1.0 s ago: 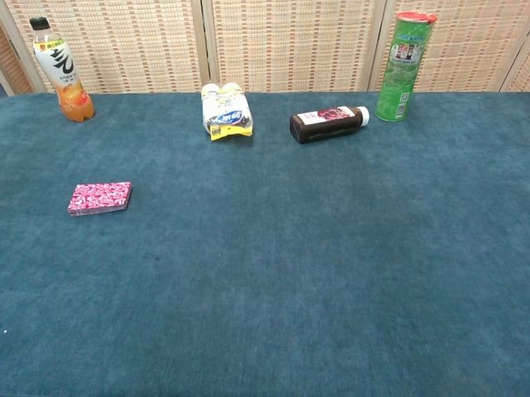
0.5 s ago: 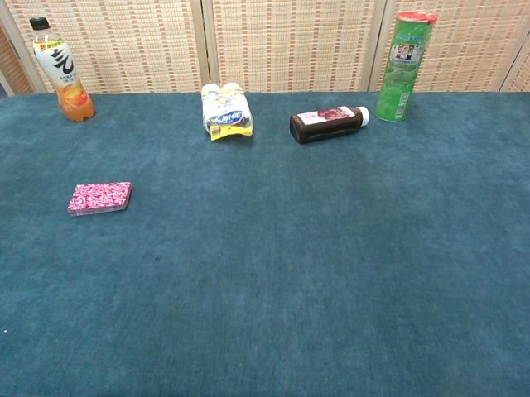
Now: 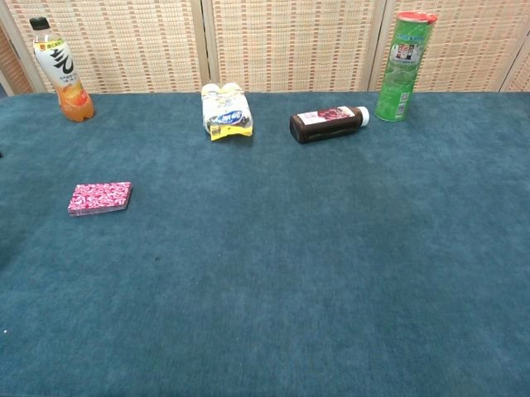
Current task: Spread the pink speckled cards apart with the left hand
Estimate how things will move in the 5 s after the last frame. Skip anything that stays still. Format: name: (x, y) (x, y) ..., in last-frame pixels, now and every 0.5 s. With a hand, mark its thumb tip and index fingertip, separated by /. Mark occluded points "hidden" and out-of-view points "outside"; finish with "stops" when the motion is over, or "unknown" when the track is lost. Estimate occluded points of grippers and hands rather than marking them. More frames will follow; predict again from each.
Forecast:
pink speckled card stack: (100, 196) (100, 196) (100, 196) (100, 196) (100, 196) (99, 195) (98, 193) (74, 192) (27, 199) (6, 219) (10, 222)
left hand: (0, 207)/(2, 156) (75, 205)/(91, 160) (91, 213)/(101, 171) (95, 218)/(104, 182) (100, 215)/(108, 181) (101, 213)/(108, 182) (100, 211)/(105, 181) (76, 210)/(82, 179) (27, 217)/(36, 185) (2, 237)/(14, 203) (21, 237)/(36, 194)

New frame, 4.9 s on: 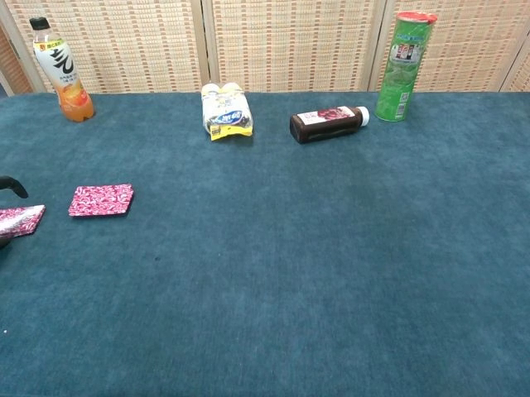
pink speckled card stack: (101, 200) (101, 200) (101, 200) (102, 199) (103, 198) (103, 200) (101, 201) (98, 196) (57, 202) (16, 229) (1, 254)
left hand: (10, 240)/(26, 197) (64, 227)/(78, 184) (97, 219)/(109, 181) (102, 216)/(114, 182) (103, 216)/(116, 183) (104, 216)/(116, 187) (102, 217)/(114, 188) (99, 212)/(111, 183) (57, 219)/(72, 186) outside outside

